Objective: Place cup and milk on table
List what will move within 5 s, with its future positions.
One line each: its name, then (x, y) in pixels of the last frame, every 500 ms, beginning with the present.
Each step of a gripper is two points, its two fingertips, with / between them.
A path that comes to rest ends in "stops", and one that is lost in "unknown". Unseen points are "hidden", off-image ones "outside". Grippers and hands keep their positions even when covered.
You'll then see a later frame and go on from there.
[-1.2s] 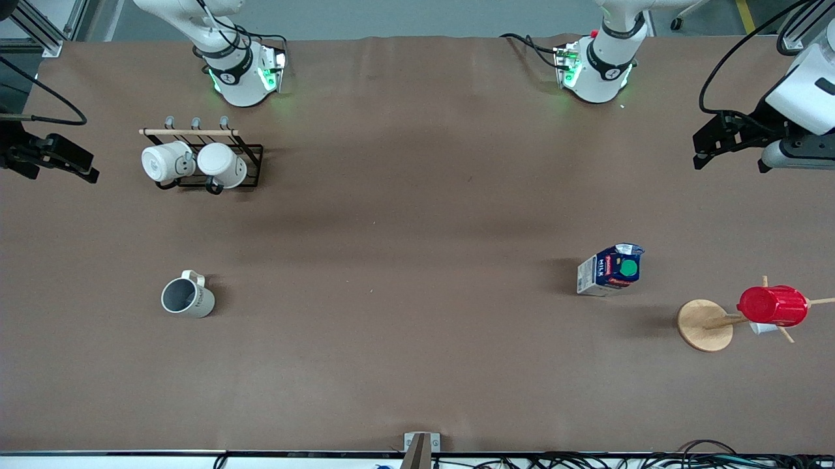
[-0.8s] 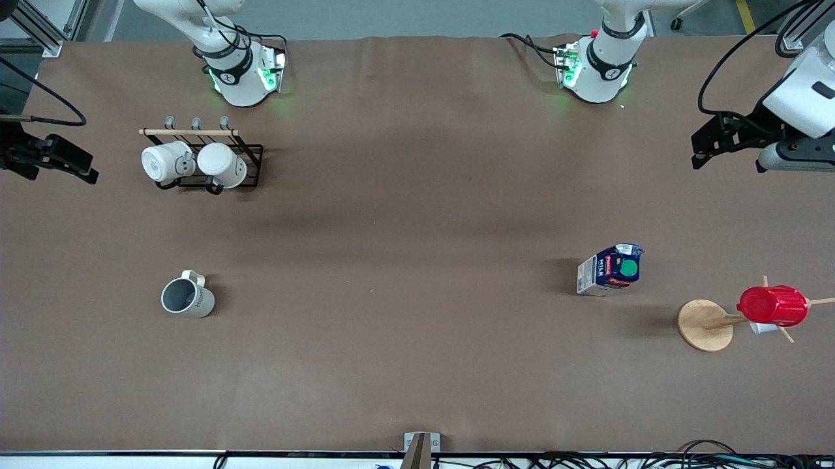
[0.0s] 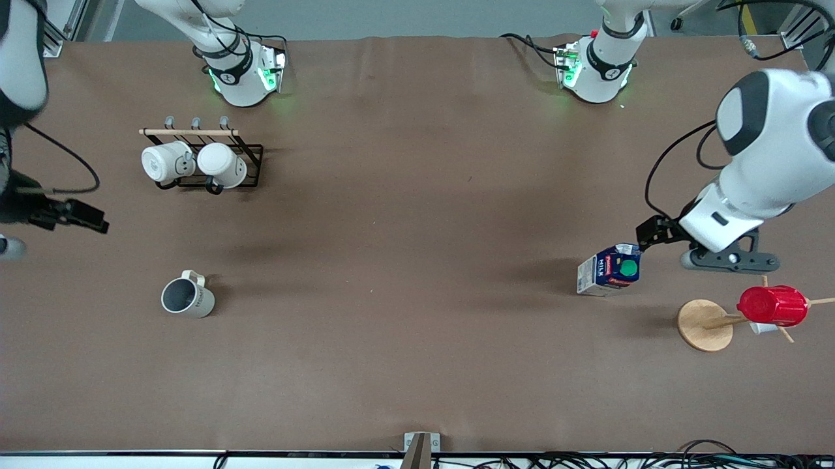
gray mug: (188, 296) (188, 296) (188, 296) (203, 290) (247, 272) (291, 254) (350, 241) (419, 237) (430, 242) (430, 241) (421, 242)
blue milk carton: (609, 271) (609, 271) (611, 271) (606, 269) (585, 263) (563, 258) (539, 252) (515, 247) (507, 243) (499, 240) (492, 236)
robot's left gripper: (643, 247)/(690, 251) (616, 264)/(657, 267) (610, 262)/(640, 264) (616, 265)/(634, 267) (608, 261)/(626, 262) (578, 256)/(596, 256) (539, 246)/(557, 245) (515, 243)/(533, 242) (508, 240)/(526, 239) (501, 237)/(519, 236) (492, 232)/(510, 231)
robot's right gripper: (56, 226)/(104, 229) (112, 271)/(151, 273) (143, 294)/(179, 295) (158, 298)/(184, 298) (172, 299)/(174, 299) (210, 272)/(212, 272) (335, 231)/(337, 231) (407, 235)/(408, 236) (414, 238)/(416, 238) (410, 239)/(415, 240) (350, 224)/(382, 239)

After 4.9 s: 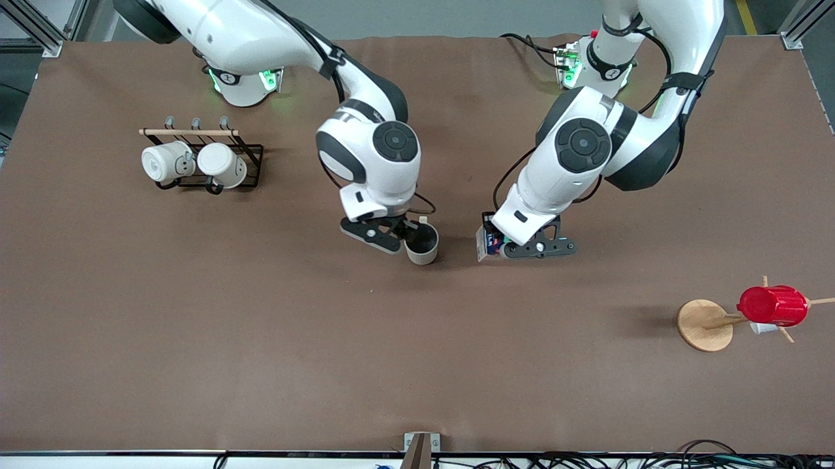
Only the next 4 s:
blue milk carton: (496, 238) (482, 231) (470, 231) (462, 240) stops
robot's left gripper: (497, 234)/(514, 233) (478, 224)/(495, 224) (462, 228)/(479, 227) (452, 240)/(468, 238) (439, 244)/(476, 239) (527, 247)/(575, 240) (633, 194)/(691, 193) (688, 153)/(744, 158) (687, 144)/(746, 148)
robot's right gripper: (374, 229)/(398, 240) (238, 228)/(281, 247) (93, 207)/(147, 217) (28, 177)/(88, 181) (22, 174)/(79, 178) stops

